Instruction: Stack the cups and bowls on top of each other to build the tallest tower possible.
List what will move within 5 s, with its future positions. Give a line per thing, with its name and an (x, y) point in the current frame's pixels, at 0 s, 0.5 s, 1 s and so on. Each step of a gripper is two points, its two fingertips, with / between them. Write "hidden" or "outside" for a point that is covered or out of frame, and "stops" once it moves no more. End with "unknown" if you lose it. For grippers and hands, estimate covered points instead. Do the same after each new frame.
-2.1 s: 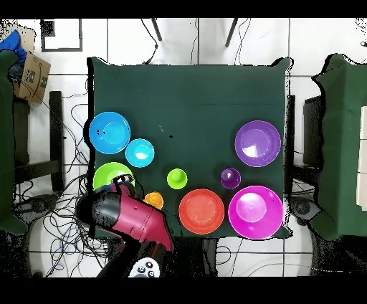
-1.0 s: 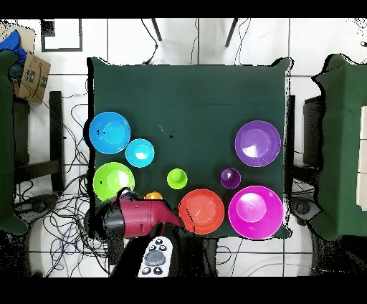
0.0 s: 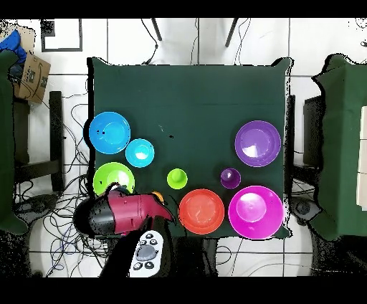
gripper: (128, 185)/(137, 192) (125, 179)/(135, 186) (128, 178)/(138, 185) (132, 174)/(142, 180) (130, 171)/(141, 177) (127, 170)/(138, 176) (127, 170)/(137, 176) (126, 170)/(137, 176) (126, 171)/(136, 176) (125, 173)/(135, 178) (125, 175)/(136, 180)

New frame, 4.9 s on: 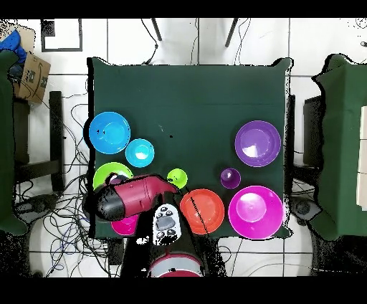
gripper: (125, 175)/(135, 180) (131, 174)/(142, 178) (136, 171)/(146, 176) (136, 171)/(146, 176) (130, 172)/(141, 177) (122, 170)/(133, 174) (129, 167)/(140, 172) (127, 167)/(138, 172) stops

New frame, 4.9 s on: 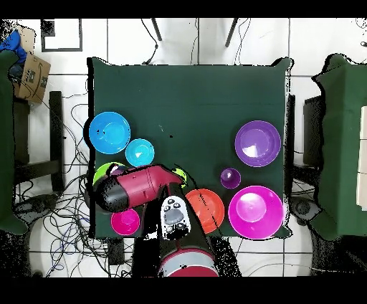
gripper: (125, 166)/(136, 171) (126, 166)/(137, 171) (125, 165)/(136, 170) (128, 163)/(139, 168) (132, 164)/(143, 168) (131, 165)/(142, 168) (125, 166)/(136, 168) (119, 168)/(131, 170) (118, 166)/(130, 168) (114, 164)/(126, 165) (118, 161)/(130, 162)

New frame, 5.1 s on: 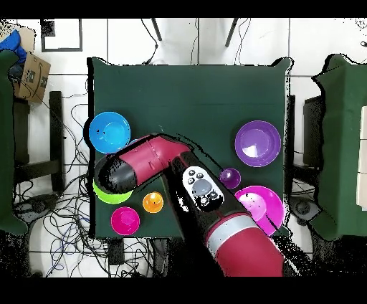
gripper: (121, 158)/(133, 160) (127, 155)/(139, 157) (135, 156)/(147, 156) (140, 162)/(152, 161) (141, 171)/(152, 169) (138, 182)/(149, 180) (129, 191)/(141, 188) (122, 195)/(133, 191) (119, 198)/(131, 194) (127, 197)/(139, 195) (131, 197)/(143, 195)

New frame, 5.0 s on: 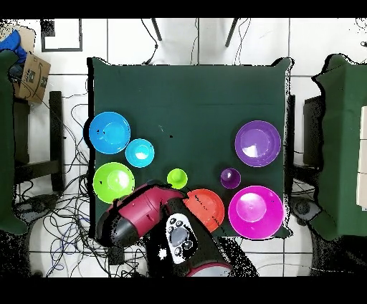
gripper: (131, 197)/(143, 195) (132, 197)/(143, 197) (126, 198)/(138, 198) (123, 198)/(135, 198) (122, 198)/(134, 198) (121, 193)/(133, 194) (119, 179)/(131, 179) (118, 171)/(130, 172) (122, 169)/(134, 170) (125, 168)/(137, 170) (126, 172)/(137, 174)

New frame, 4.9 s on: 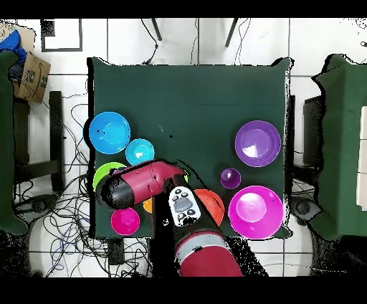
gripper: (125, 171)/(137, 173) (126, 175)/(138, 176) (128, 179)/(139, 180) (130, 182)/(141, 183) (132, 183)/(143, 183) (131, 183)/(142, 183) (126, 182)/(137, 182) (120, 181)/(131, 180) (123, 182)/(134, 181) (129, 187)/(140, 186) (129, 190)/(139, 189)

